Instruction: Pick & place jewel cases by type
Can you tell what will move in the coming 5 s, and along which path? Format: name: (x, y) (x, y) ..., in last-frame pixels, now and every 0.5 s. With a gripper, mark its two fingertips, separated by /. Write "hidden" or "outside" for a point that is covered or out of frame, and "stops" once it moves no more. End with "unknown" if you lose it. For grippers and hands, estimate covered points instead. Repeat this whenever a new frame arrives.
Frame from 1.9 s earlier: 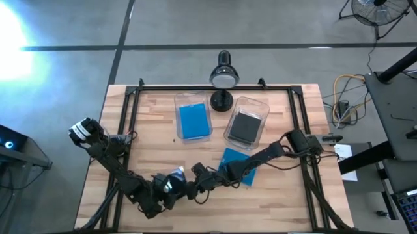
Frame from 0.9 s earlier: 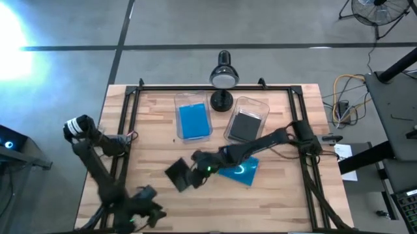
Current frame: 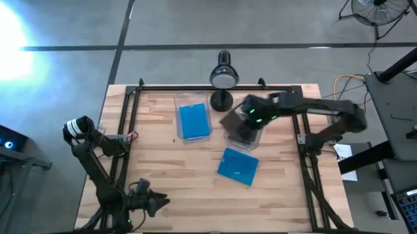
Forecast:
black jewel case: (236, 124) (246, 129) (245, 130) stops
blue jewel case: (238, 167) (238, 167) (238, 167) (238, 167) (237, 167) (236, 168) (226, 172) (220, 170) (214, 170) (196, 120) (187, 110)
clear plastic bin with blue cases: (194, 118) (194, 118) (194, 118) (194, 118) (194, 118) (194, 118) (194, 118) (194, 118) (194, 118) (194, 118) (192, 107)
robot's left gripper: (167, 197)/(170, 201) (170, 191)/(174, 195) (177, 186)/(181, 188) (189, 174)/(195, 177) (209, 153)/(214, 157) (215, 160)/(219, 166) (211, 170)/(214, 178) (206, 179)/(210, 187) (188, 190)/(192, 197) (173, 195)/(179, 198) (178, 192)/(183, 195)
robot's right gripper: (240, 127)/(240, 127) (258, 128)/(258, 128) (253, 125)/(255, 122) (265, 118)/(272, 115) (260, 159)/(268, 158) (250, 174)/(258, 174) (236, 175)/(242, 174) (219, 176)/(225, 173) (220, 171)/(220, 171) (203, 128)/(203, 127) (195, 113)/(195, 112)

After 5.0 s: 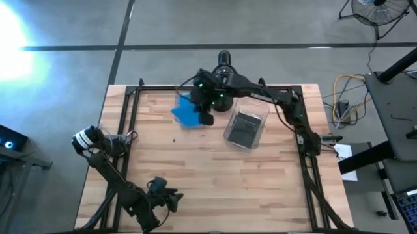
blue jewel case: (187, 110) (185, 108) (187, 124) (192, 134) (199, 136) (203, 133) stops
clear plastic bin with blue cases: (192, 107) (192, 107) (195, 128) (196, 136) (199, 135) (203, 132) stops
robot's left gripper: (178, 192)/(183, 195) (178, 189)/(183, 192) (178, 190)/(183, 193) (178, 190)/(184, 193) (178, 190)/(184, 194) (180, 187)/(185, 191) (183, 170)/(188, 176) (203, 154)/(201, 162) (185, 129)/(184, 135) (174, 132)/(173, 139) (170, 150)/(169, 157)
robot's right gripper: (195, 113)/(195, 112) (189, 105)/(189, 105) (191, 128)/(191, 128) (193, 122)/(193, 122) (194, 135)/(196, 134) (202, 123)/(206, 115) (210, 137)/(214, 131) (236, 139)/(237, 132) (279, 111)/(281, 106) (292, 122)/(292, 117) (282, 131)/(284, 125)

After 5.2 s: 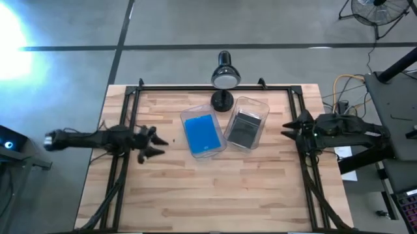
robot's left gripper: (168, 146)/(166, 153) (161, 138)/(159, 148) (165, 132)/(165, 142) stops
robot's right gripper: (281, 133)/(282, 127) (280, 133)/(282, 127) (280, 133)/(282, 127) (280, 133)/(282, 127) (282, 135)/(283, 129) (276, 143)/(278, 138) (260, 137)/(262, 136) (262, 135)/(261, 134) (266, 148)/(264, 143) stops

